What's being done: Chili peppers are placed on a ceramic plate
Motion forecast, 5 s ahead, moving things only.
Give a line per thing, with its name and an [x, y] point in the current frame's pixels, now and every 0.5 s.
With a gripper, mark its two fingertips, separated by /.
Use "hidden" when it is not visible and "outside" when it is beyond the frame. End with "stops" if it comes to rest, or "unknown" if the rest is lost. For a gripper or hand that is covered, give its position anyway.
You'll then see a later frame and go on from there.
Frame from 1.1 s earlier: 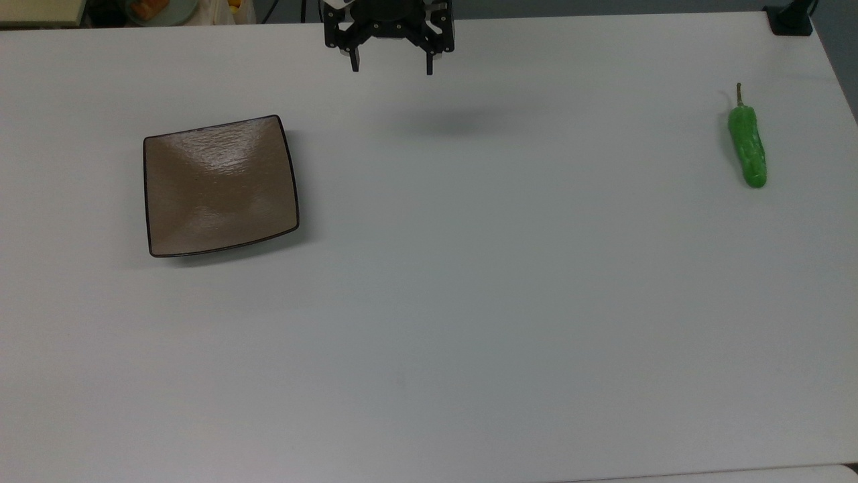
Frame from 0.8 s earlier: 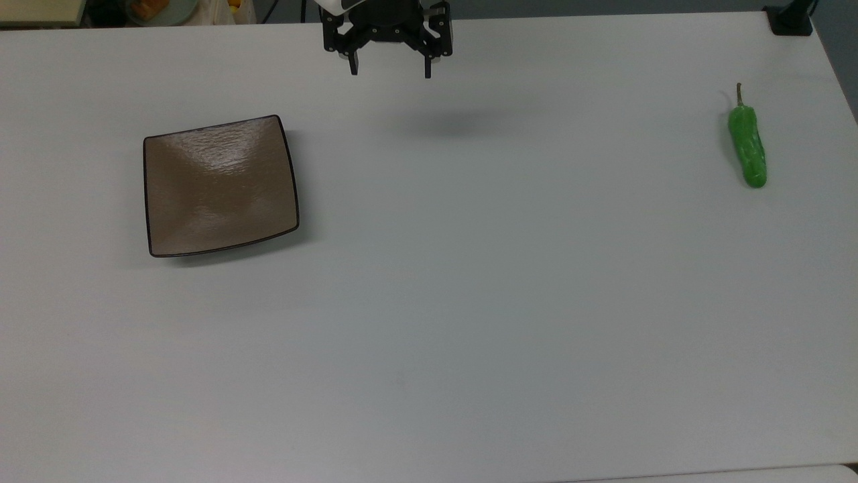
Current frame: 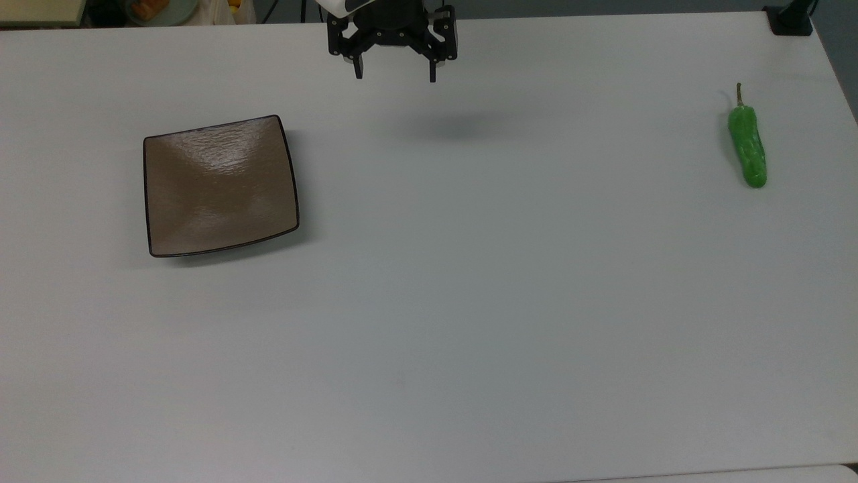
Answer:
green chili pepper: [748, 144] [748, 144] [748, 144] [748, 144] [748, 144] [748, 144] [749, 144] [756, 147] [741, 149] [632, 132] [508, 110]
gripper: [364, 74]/[430, 77] [443, 84]/[509, 88] [542, 109]/[606, 112] [651, 110]/[716, 101] [697, 110]/[759, 99] [715, 128]/[772, 121] [733, 146]/[772, 140] [743, 149]/[765, 145] [727, 151]/[749, 147] [610, 131]/[629, 125] [486, 100]/[508, 94]

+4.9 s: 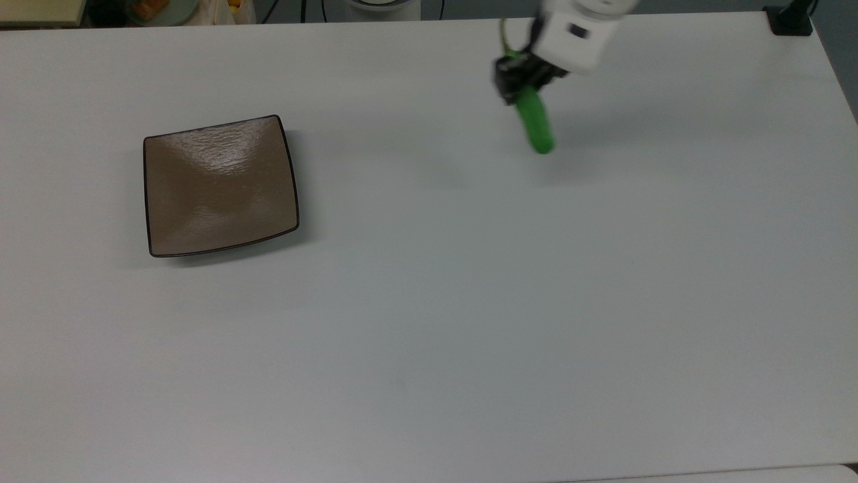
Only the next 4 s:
green chili pepper: [530, 107] [357, 135] [274, 160] [246, 186] [228, 196] stops
gripper: [505, 101]/[526, 95] [332, 122]/[358, 119] [248, 140]/[273, 140] [227, 163]/[257, 164] [195, 153]/[256, 157] [264, 107]/[328, 102] [294, 86]/[363, 83] [297, 90]/[365, 94] [294, 90]/[362, 94]

